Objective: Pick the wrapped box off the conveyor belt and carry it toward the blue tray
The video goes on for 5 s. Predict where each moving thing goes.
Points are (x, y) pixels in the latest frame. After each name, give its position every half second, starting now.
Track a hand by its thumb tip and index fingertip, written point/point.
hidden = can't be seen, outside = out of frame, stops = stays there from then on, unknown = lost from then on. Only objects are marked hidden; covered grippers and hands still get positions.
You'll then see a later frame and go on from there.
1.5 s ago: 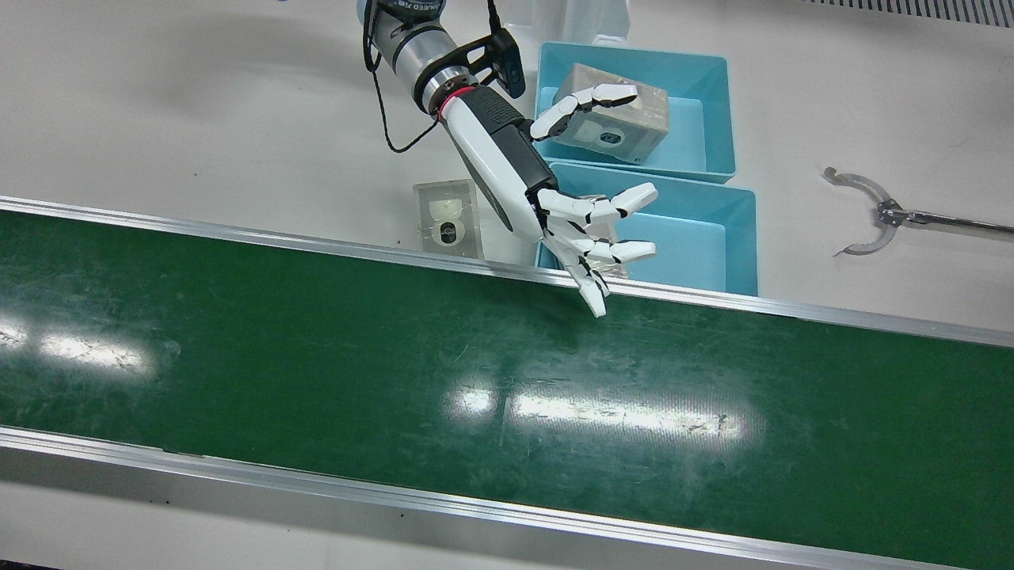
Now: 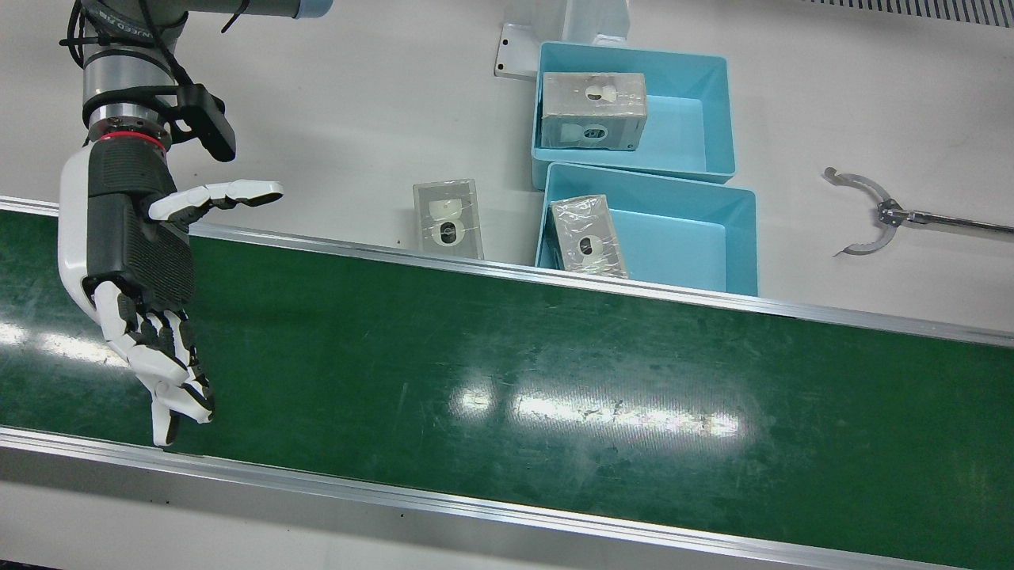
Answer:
large wrapped white box: hidden hidden hidden (995, 464) (985, 458) (972, 451) (945, 444) (917, 437) (890, 431) (847, 425) (805, 418)
small wrapped grey box: (594, 111) (604, 112) (614, 114) (624, 115) hidden hidden hidden hidden hidden hidden hidden
long metal grabber tongs: (909, 217) (871, 181) (833, 146) (795, 110) hidden hidden hidden hidden (925, 173) stops
white five-fingered robot hand: (282, 192)/(209, 418) (290, 196)/(223, 395) (299, 200)/(237, 372) (307, 204)/(251, 348) (311, 205)/(255, 348) (314, 206)/(258, 350) (313, 207)/(255, 371) (313, 208)/(252, 392) (312, 209)/(249, 413) (313, 210)/(246, 403) (314, 211)/(243, 392)

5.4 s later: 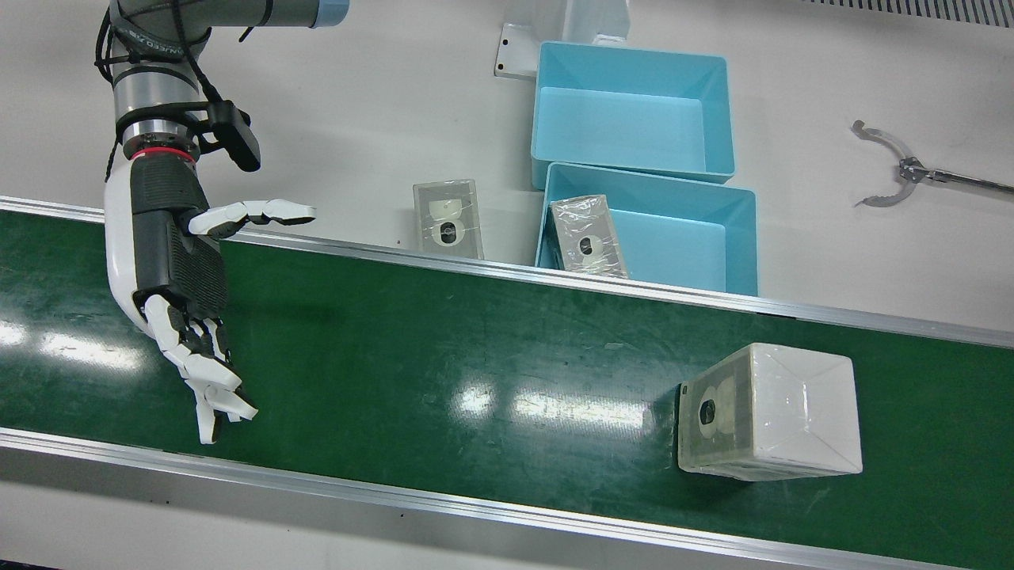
large wrapped white box: (768, 413) (726, 407) (683, 400) (641, 394) (602, 388) (563, 383) (520, 377) (475, 371) (437, 364) (412, 355) (386, 346)
white five-fingered robot hand: (315, 212)/(241, 383) (322, 219)/(253, 386) (330, 225)/(265, 389) (330, 231)/(267, 393) (318, 236)/(251, 398) (306, 240)/(235, 403) (312, 246)/(241, 409) (337, 254)/(272, 418) (363, 259)/(306, 418) (391, 261)/(343, 407) (418, 264)/(379, 395)

